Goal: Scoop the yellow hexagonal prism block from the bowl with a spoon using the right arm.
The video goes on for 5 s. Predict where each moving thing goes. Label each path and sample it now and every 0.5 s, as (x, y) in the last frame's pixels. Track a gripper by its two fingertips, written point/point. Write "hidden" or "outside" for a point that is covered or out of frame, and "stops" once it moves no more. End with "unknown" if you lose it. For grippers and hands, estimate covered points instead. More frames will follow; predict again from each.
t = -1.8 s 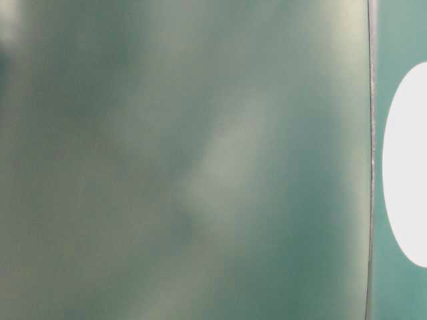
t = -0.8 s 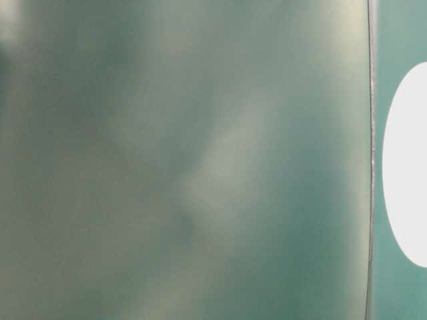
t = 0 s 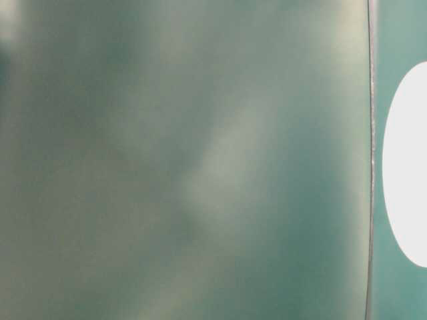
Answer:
red plastic spoon: hidden hidden hidden hidden hidden hidden hidden hidden hidden (380, 45) (344, 61)
robot's right gripper: outside outside outside outside outside outside outside outside outside outside outside/(308, 3)

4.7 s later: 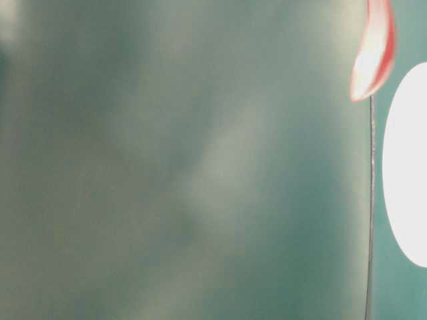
red plastic spoon: (376, 48) (335, 64) (328, 71) (357, 74) (370, 73) (383, 71) (392, 67) (397, 78) (398, 100) (394, 119) (377, 135)
robot's right gripper: outside outside/(299, 13) (276, 20)/(281, 32) (318, 43)/(322, 49) (344, 53)/(345, 55) (347, 53)/(349, 53) (371, 55)/(369, 54) (384, 68)/(379, 67) (386, 105)/(380, 101) (387, 120)/(380, 115) (374, 142)/(369, 135)

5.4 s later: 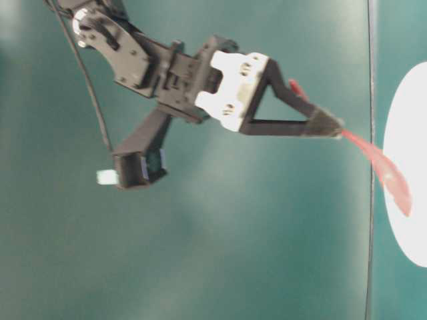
red plastic spoon: (364, 146) (353, 116) (371, 83) (400, 83) (402, 102) (404, 122) (401, 147) (392, 129) (392, 82) (399, 65) (404, 80)
robot's right gripper: (330, 140)/(325, 135) (315, 108)/(314, 106) (330, 80)/(332, 80) (384, 93)/(380, 91) (395, 106)/(389, 103) (400, 129)/(393, 123) (382, 165)/(376, 156) (353, 153)/(349, 146) (369, 72)/(364, 74) (386, 65)/(378, 68) (389, 85)/(381, 86)

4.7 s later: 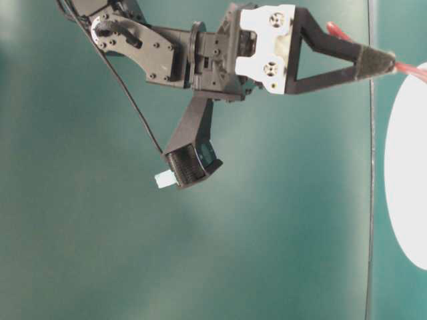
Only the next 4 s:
red plastic spoon: (402, 67) (406, 90) (404, 115) (403, 141) (395, 163) (352, 151) (299, 127) (282, 111) (281, 111)
yellow hexagonal block: hidden hidden hidden hidden (402, 228) (361, 209) (301, 182) (282, 167) (281, 167)
robot's right gripper: (386, 74)/(378, 75) (395, 98)/(386, 97) (378, 157)/(370, 151) (400, 169)/(389, 160) (378, 155)/(370, 147) (341, 131)/(339, 125) (267, 100)/(276, 98) (248, 82)/(260, 82) (248, 82)/(260, 82)

